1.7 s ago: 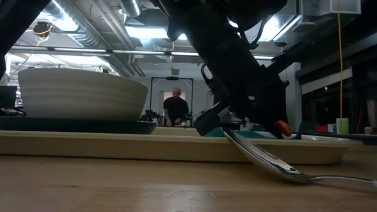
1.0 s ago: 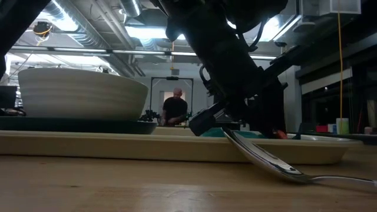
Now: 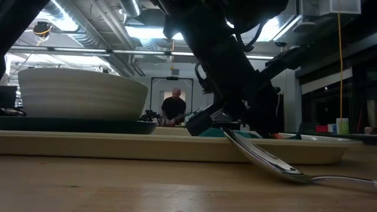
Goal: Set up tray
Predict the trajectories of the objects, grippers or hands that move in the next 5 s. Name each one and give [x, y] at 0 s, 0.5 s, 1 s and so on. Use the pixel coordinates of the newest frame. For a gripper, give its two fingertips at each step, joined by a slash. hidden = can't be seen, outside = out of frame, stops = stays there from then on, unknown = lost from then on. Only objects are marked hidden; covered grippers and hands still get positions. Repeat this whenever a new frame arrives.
robot's left gripper: [274, 140]/[274, 139] [272, 132]/[272, 132] [271, 135]/[271, 135] [268, 137]/[271, 134] [270, 135]/[276, 131] [250, 138]/[257, 134] [222, 28]/[227, 24] [197, 16]/[201, 14] [150, 15]/[152, 13] outside outside
robot's right gripper: outside outside outside outside outside outside outside outside outside outside outside/[343, 107]

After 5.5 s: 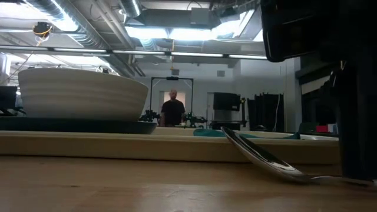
orange-handled spoon: [299, 168] [299, 168] [299, 168] [302, 165] [289, 81] [268, 37] hidden [226, 19] [221, 67] [219, 106] [222, 126]
robot's right gripper: [351, 180]/[339, 186] outside outside/[329, 207] outside/[342, 211] [299, 82]/[299, 83] [225, 20]/[226, 20] outside [205, 37]/[206, 37] [211, 72]/[212, 73] [210, 119]/[211, 120] [219, 129]/[219, 130]

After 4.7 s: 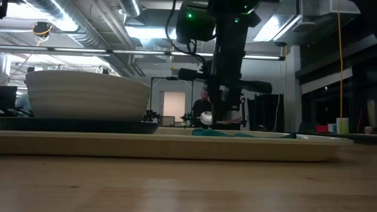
orange-handled spoon: [219, 120] [223, 129] [223, 132] stops
robot's right gripper: [214, 124]/[214, 124] [220, 135]/[221, 135] [221, 142]/[222, 142] [221, 144]/[223, 144] [215, 131]/[222, 131] [211, 46]/[216, 47] outside outside outside outside outside

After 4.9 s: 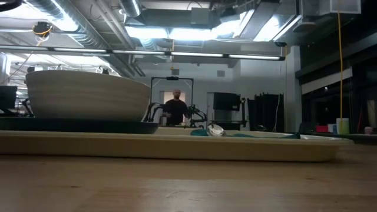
orange-handled fork: hidden hidden hidden hidden [181, 34] [204, 56] [221, 37] [222, 64] [221, 115] [213, 124] [210, 130]
robot's left gripper: outside outside outside outside [174, 19]/[175, 19] [206, 65]/[207, 65] [223, 20]/[223, 20] [229, 90]/[229, 89] [218, 114]/[218, 114] [212, 124]/[212, 124] [213, 130]/[213, 130]

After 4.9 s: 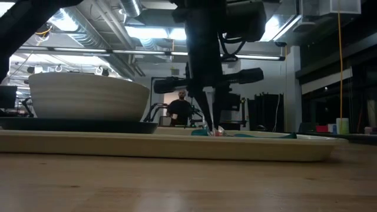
orange-handled fork: [211, 130] [207, 130] [203, 131] stops
robot's left gripper: [213, 131]/[213, 130] [207, 138]/[208, 138] [212, 139]/[213, 139] [206, 140]/[206, 140] [212, 140]/[212, 140] [211, 140]/[211, 140] [208, 139]/[216, 137] [218, 125]/[234, 121] [254, 3]/outside outside outside

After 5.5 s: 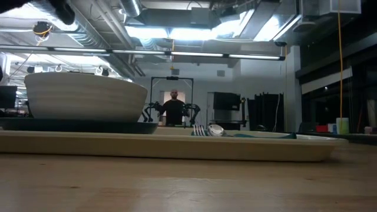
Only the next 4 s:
robot's left gripper: outside outside [108, 56]/[105, 49] stops
robot's right gripper: outside outside outside outside outside [305, 46]/[301, 50] [303, 47]/[300, 50] [294, 54]/[292, 57] [294, 54]/[292, 57]

